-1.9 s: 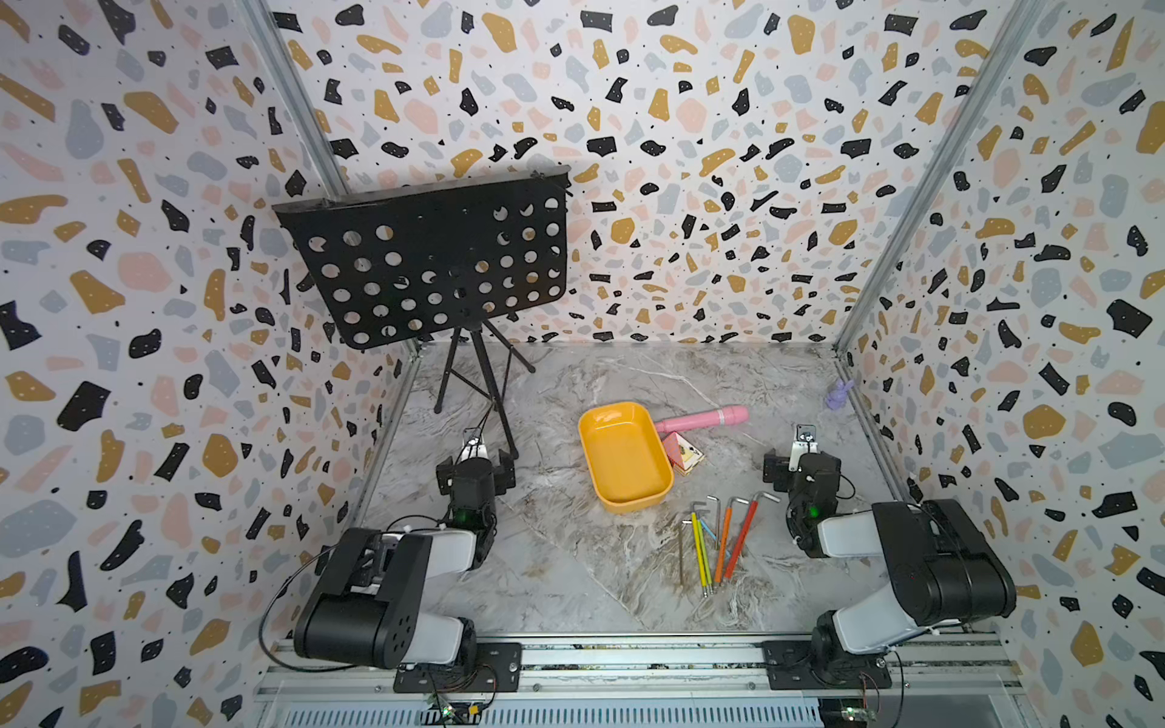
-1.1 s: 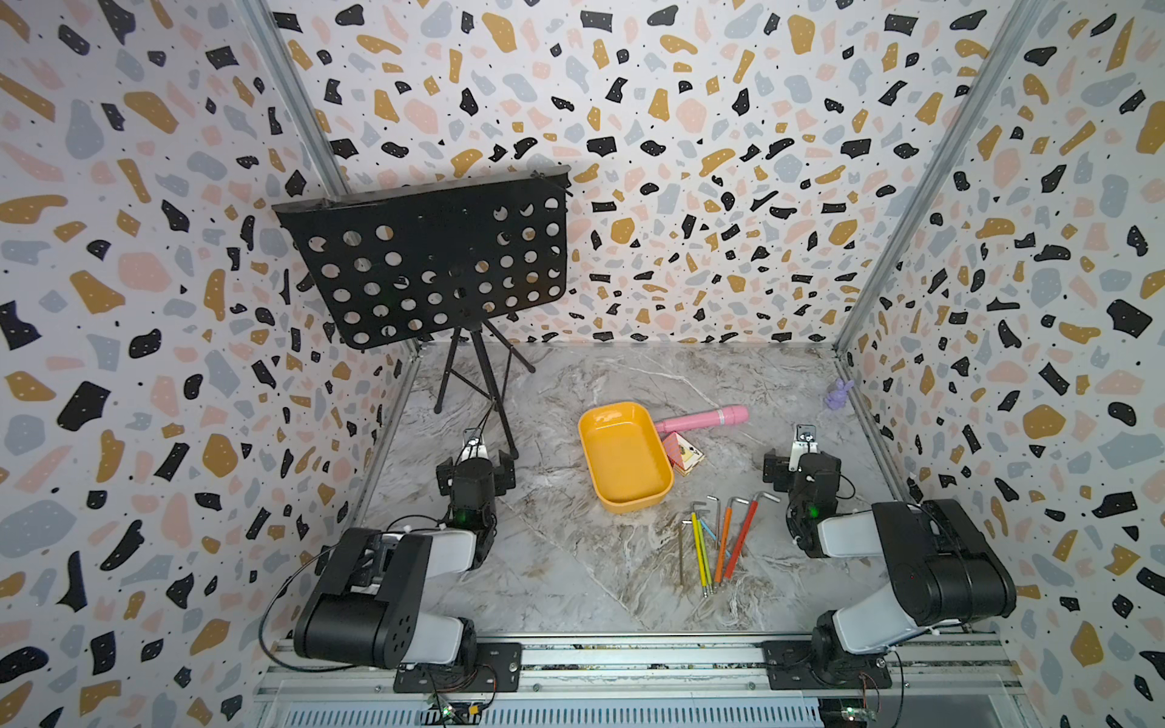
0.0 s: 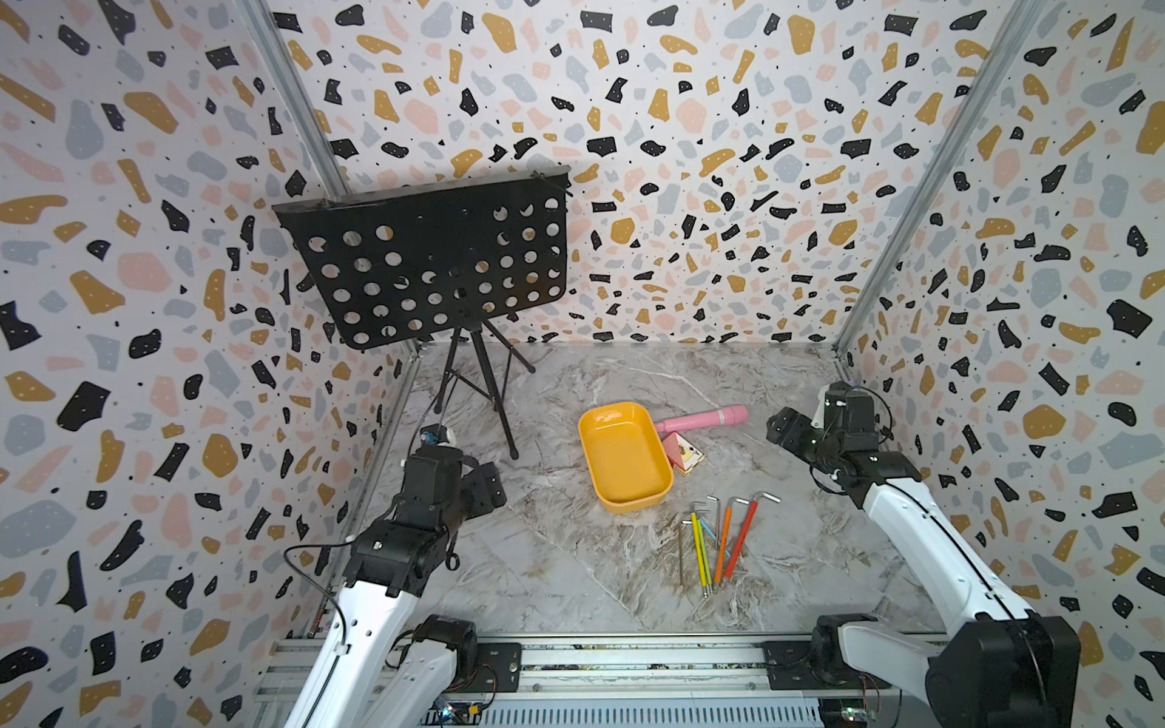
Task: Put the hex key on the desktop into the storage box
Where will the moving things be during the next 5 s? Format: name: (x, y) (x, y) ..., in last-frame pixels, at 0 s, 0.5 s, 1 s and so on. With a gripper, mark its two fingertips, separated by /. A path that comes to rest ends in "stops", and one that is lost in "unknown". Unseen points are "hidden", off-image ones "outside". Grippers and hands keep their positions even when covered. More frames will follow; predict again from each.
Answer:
yellow storage box: (624, 455) (624, 455) (624, 455) (624, 455) (621, 459) (629, 492) (630, 524) stops
left gripper: (466, 460)/(497, 471) (466, 484)/(492, 499) (466, 484)/(492, 499) (468, 484)/(493, 500) (474, 486)/(498, 502) (477, 486)/(500, 504) (477, 486)/(501, 504) (477, 486)/(501, 504) (477, 488)/(501, 506) (503, 504)/(529, 522) (528, 521)/(555, 541)
right gripper: (772, 428)/(794, 413) (717, 451)/(732, 435) (677, 457)/(692, 449) (664, 458)/(680, 455) (658, 464)/(667, 463) (669, 504)/(676, 502) (672, 541)/(679, 541) (670, 551)/(686, 551) (721, 513)/(737, 517) (730, 517)/(747, 522) (737, 522)/(755, 528)

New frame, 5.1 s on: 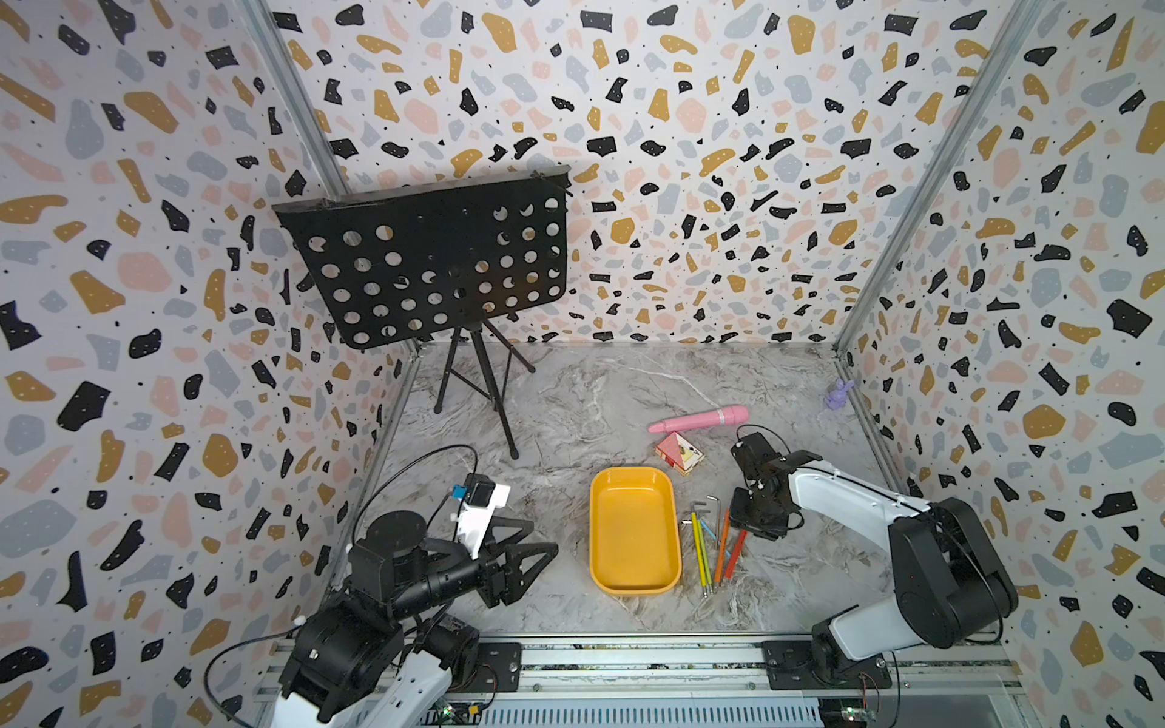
red hex key: (743, 537) (743, 537) (744, 538) (739, 500) (656, 515) (643, 530) (636, 533) stops
left gripper: (533, 526)/(559, 550) (514, 528)/(543, 546) stops
right gripper: (737, 524)/(755, 530) (737, 526)/(755, 531) (742, 528)/(751, 530) (737, 486)/(745, 488) (646, 505)/(653, 502) (632, 519)/(639, 515) (628, 527)/(635, 523) (624, 535)/(632, 531) (641, 525)/(658, 520) (694, 502)/(712, 502) (713, 544)/(732, 544)

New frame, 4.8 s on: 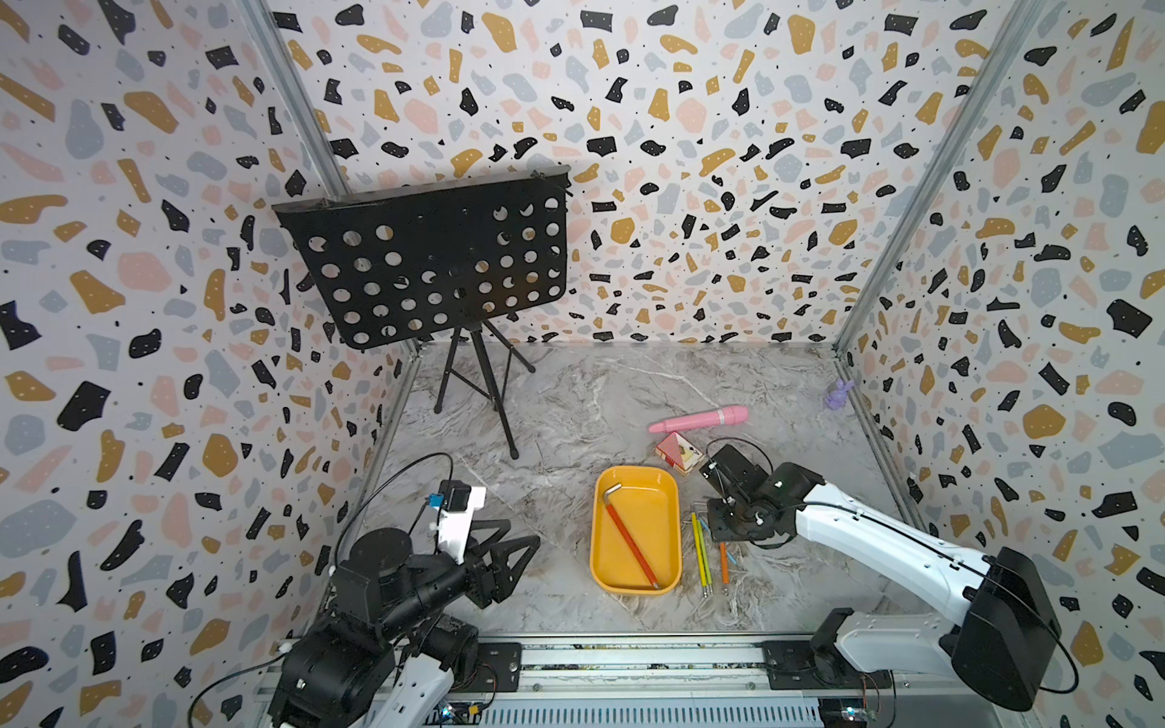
orange hex key: (721, 542) (721, 542) (721, 542) (725, 539) (726, 519) (686, 484) (661, 515) (647, 533) stops
right gripper: (714, 537)/(732, 537) (712, 554)/(732, 554) (715, 560)/(730, 560) (722, 558)/(732, 558) (732, 542)/(739, 541) (697, 524)/(704, 521) (665, 540)/(672, 536) (648, 550)/(655, 547) (646, 554)/(657, 550) (648, 545)/(664, 541) (688, 523)/(704, 521)

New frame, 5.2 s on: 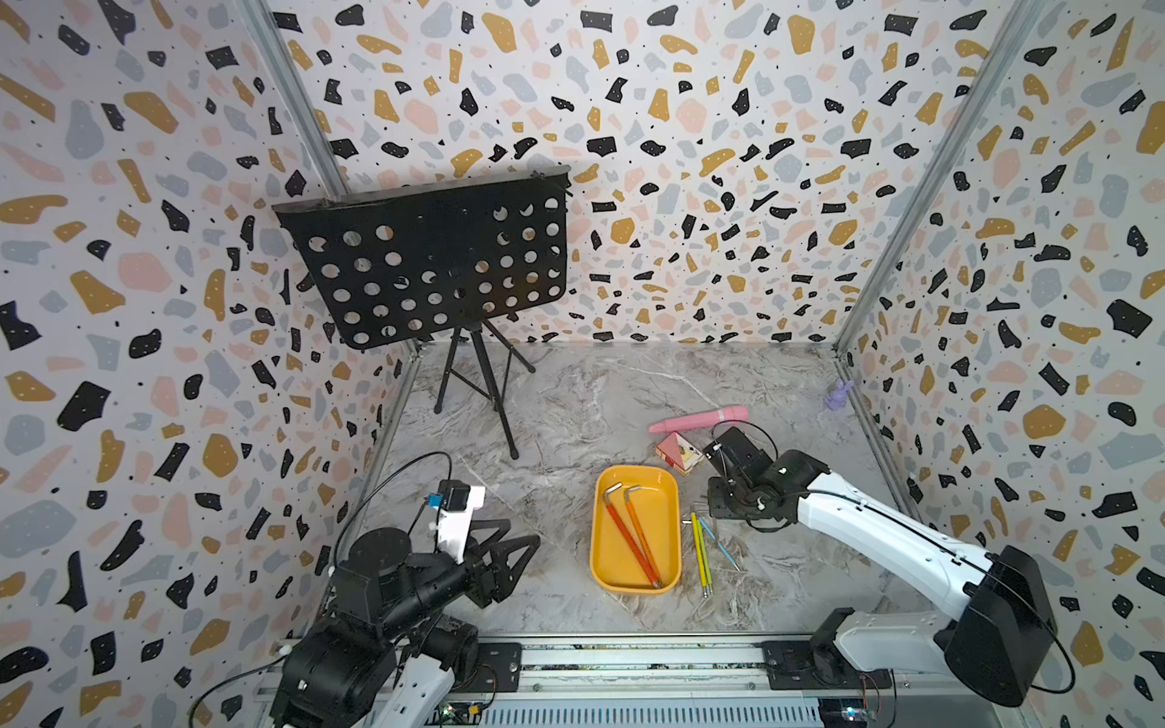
small black hex key: (715, 521) (715, 521) (715, 521) (715, 521) (715, 521) (723, 506) (672, 504) (655, 523) stops
right gripper: (712, 513)/(728, 513) (704, 519)/(723, 519) (704, 520)/(721, 520) (707, 521)/(720, 521) (711, 522)/(718, 522) (720, 510)/(725, 510) (669, 509)/(674, 509) (652, 526)/(657, 526) (653, 531)/(658, 531) (651, 526)/(667, 526) (662, 505)/(679, 505)

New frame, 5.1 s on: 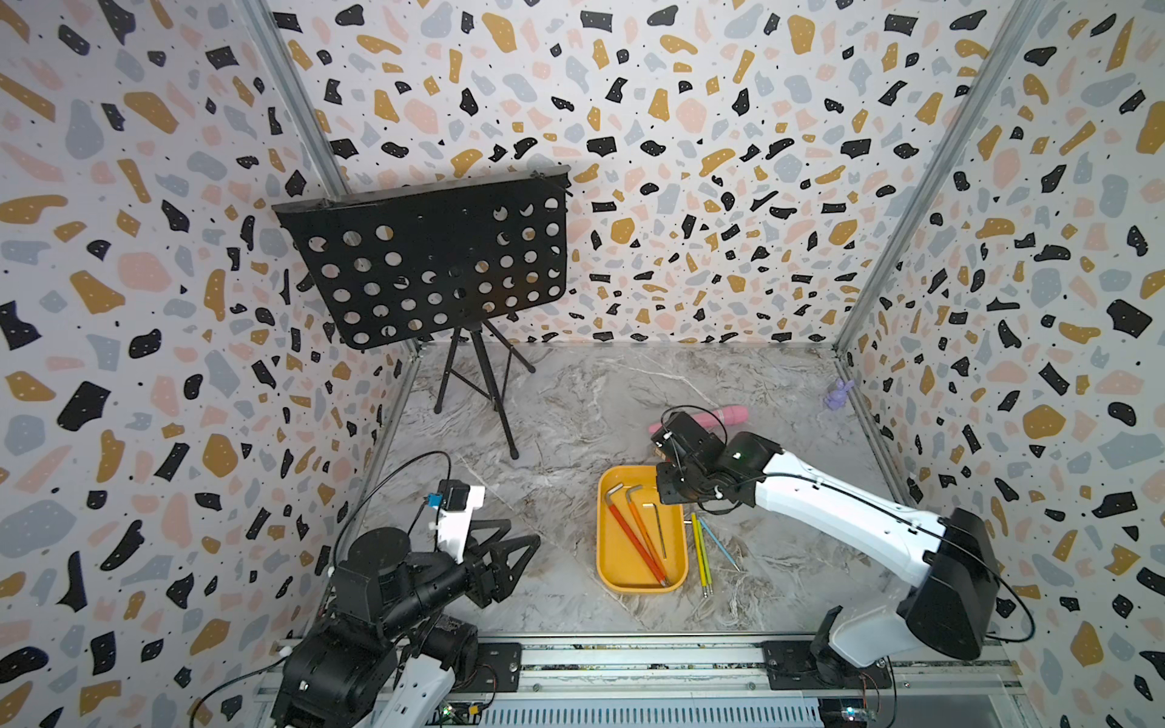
yellow hex key: (697, 548) (697, 548) (697, 548) (697, 548) (697, 548) (699, 545) (692, 533) (672, 529) (655, 530) stops
right gripper: (664, 500)/(681, 500) (690, 539)/(707, 539) (692, 555)/(708, 555) (691, 555)/(706, 555) (695, 555)/(703, 555) (697, 552)/(704, 552) (690, 540)/(697, 540) (670, 535)/(677, 534) (653, 533)/(661, 531) stops

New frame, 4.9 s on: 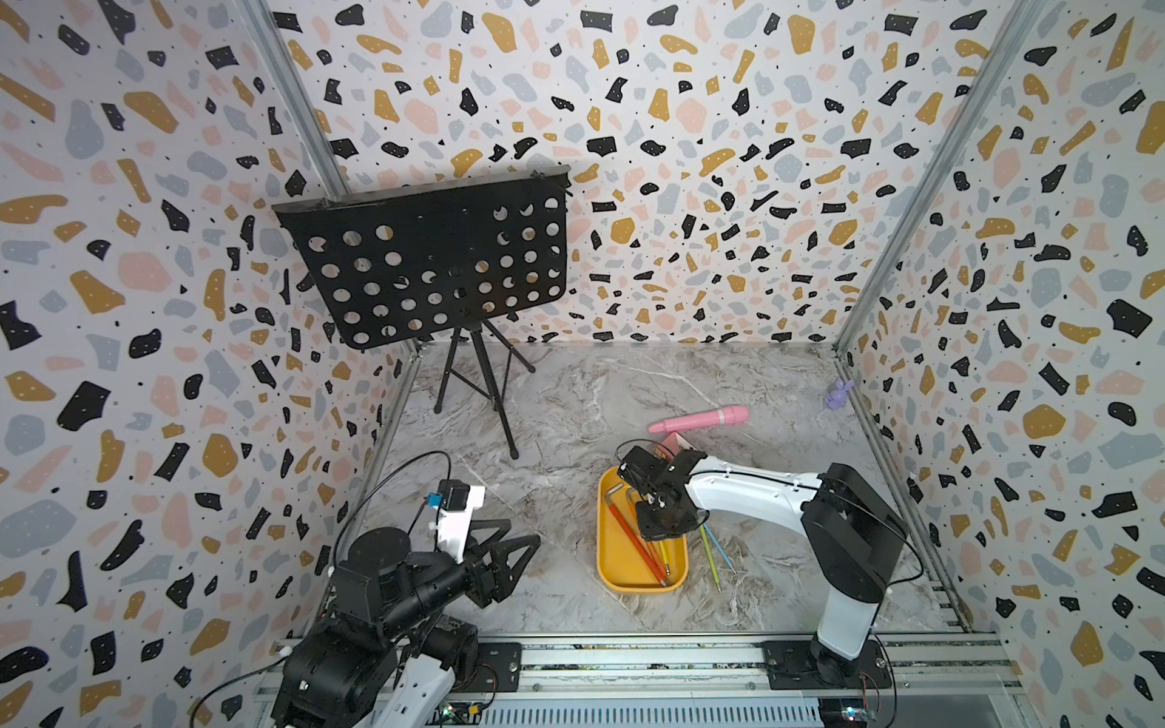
lime green hex key: (708, 551) (708, 551) (708, 551) (708, 551) (708, 551) (708, 551) (708, 551) (705, 551) (691, 532) (676, 516) (661, 530)
right gripper: (652, 539)/(659, 537) (649, 535)/(665, 532) (663, 513)/(680, 511) (699, 530)/(715, 530) (697, 544)/(713, 544) (696, 547)/(712, 546) (697, 548)/(710, 546) (700, 546)/(707, 546) (688, 525)/(693, 525) (672, 508)/(678, 508) (656, 521)/(661, 521)

